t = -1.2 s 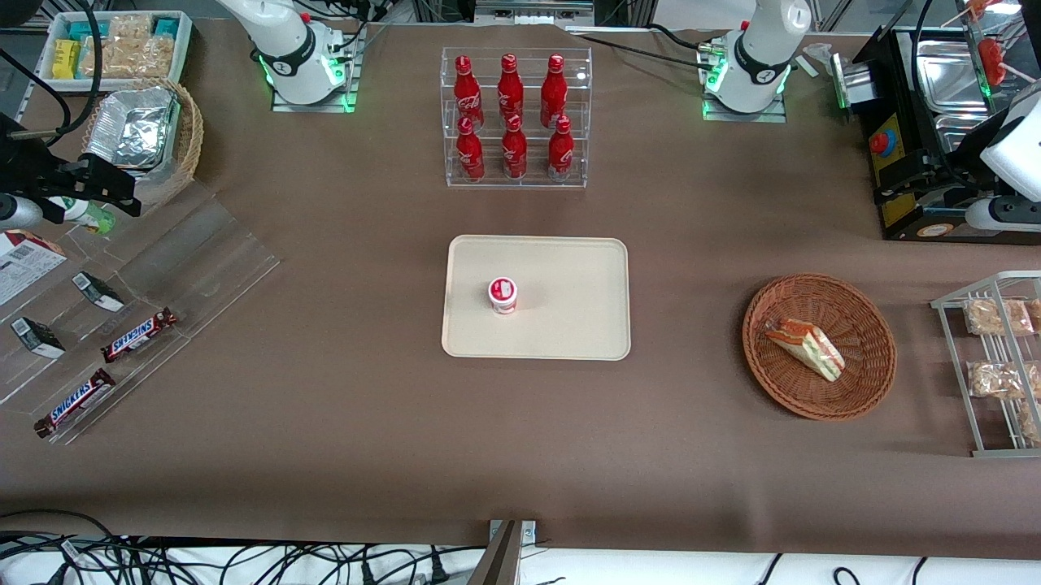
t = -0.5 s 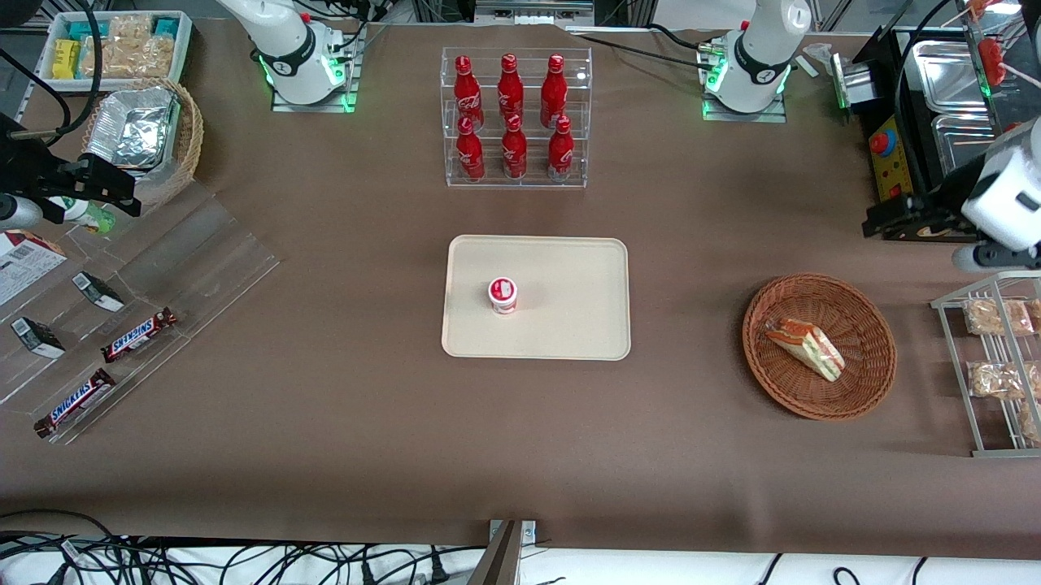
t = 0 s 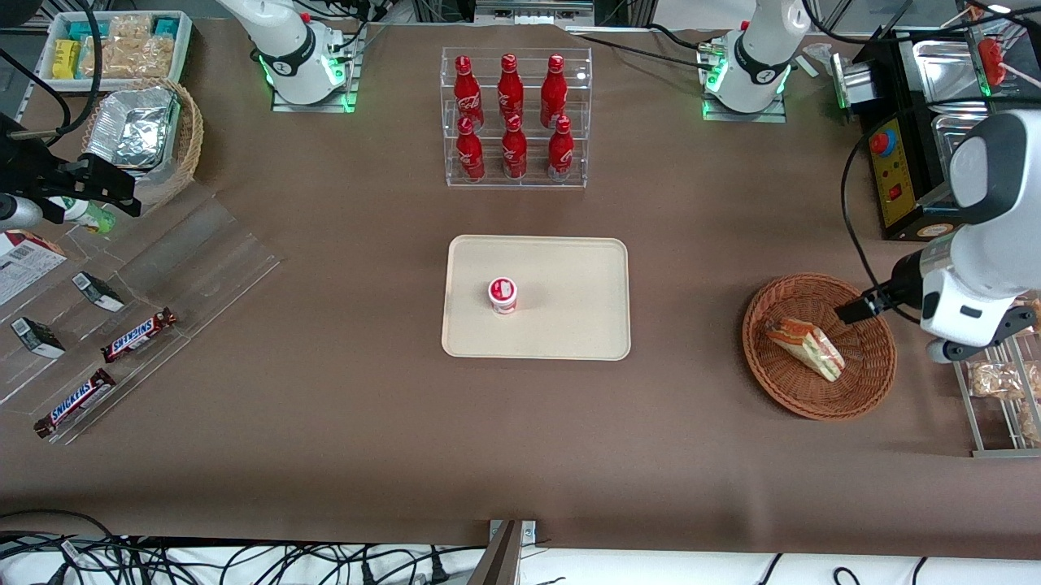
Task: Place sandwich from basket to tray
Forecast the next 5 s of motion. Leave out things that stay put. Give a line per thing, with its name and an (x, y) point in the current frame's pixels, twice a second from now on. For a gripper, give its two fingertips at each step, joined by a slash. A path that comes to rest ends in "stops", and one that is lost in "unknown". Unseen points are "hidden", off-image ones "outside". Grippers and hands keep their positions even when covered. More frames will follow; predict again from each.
wrapped triangular sandwich: (808, 348) (808, 348) (808, 348) (808, 348) (812, 345) (820, 339) (790, 316) (730, 287) (650, 276) (608, 283) (589, 287)
gripper: (840, 315)/(888, 290) (822, 352)/(859, 322) (808, 357)/(839, 327) (790, 359)/(820, 330) (795, 352)/(810, 338) (820, 343)/(828, 336) (790, 308)/(800, 303) (723, 274)/(734, 271) (646, 253)/(657, 253) (600, 265)/(610, 266) (585, 275)/(595, 276)

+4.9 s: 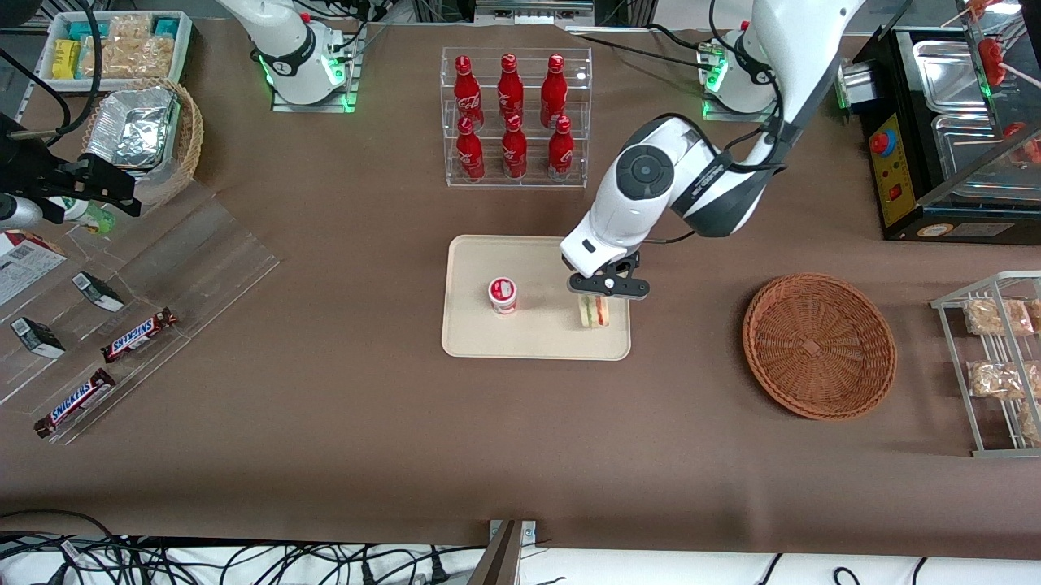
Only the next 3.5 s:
gripper: (586, 274)/(595, 275) (577, 275)/(586, 276) (572, 271)/(581, 272) (563, 270)/(591, 274) (578, 288)/(627, 287) (668, 308)/(723, 294) (735, 304)/(793, 291) (825, 264)/(889, 259)

